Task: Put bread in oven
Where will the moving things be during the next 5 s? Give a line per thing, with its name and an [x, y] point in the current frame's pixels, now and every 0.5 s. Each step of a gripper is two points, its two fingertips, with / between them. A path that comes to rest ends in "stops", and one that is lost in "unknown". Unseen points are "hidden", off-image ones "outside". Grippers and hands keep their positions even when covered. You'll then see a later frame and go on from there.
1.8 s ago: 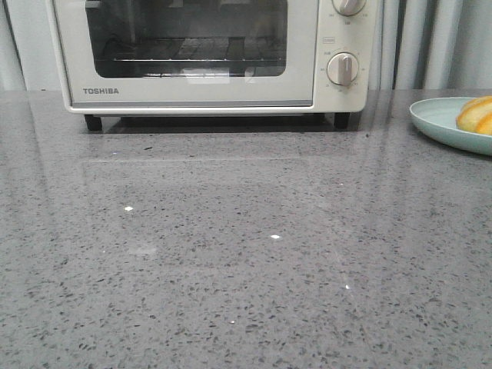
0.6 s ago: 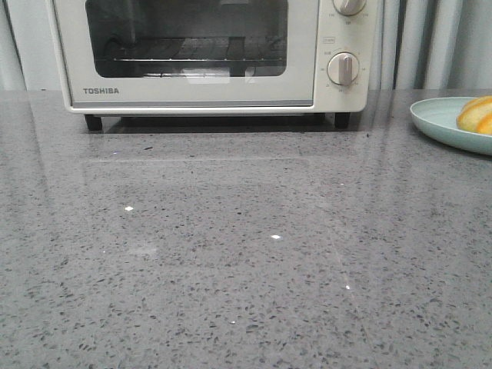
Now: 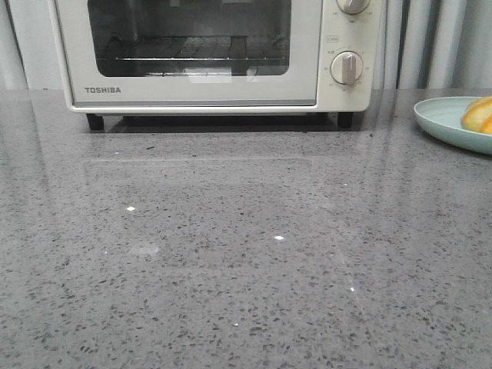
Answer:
toaster oven door with glass window: [187, 34] [187, 34] [187, 34] [187, 34] [187, 34] [186, 34] [182, 46] [177, 112] [177, 120] [178, 127] [178, 127]

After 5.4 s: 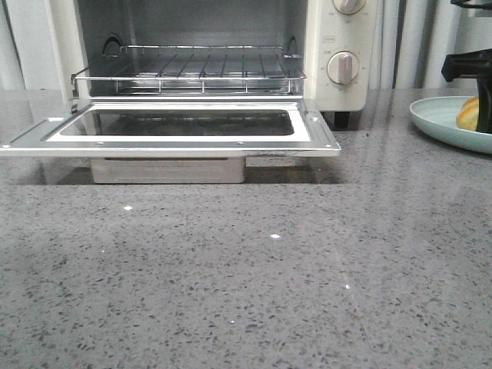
golden croissant: [489, 116] hidden hidden hidden [193, 23] [196, 42] stops
right gripper: [484, 132]/[490, 119] outside outside outside [216, 40]/[193, 29] [211, 60]/[187, 48] [193, 36]/[178, 27] [181, 8]/[174, 1] outside outside outside

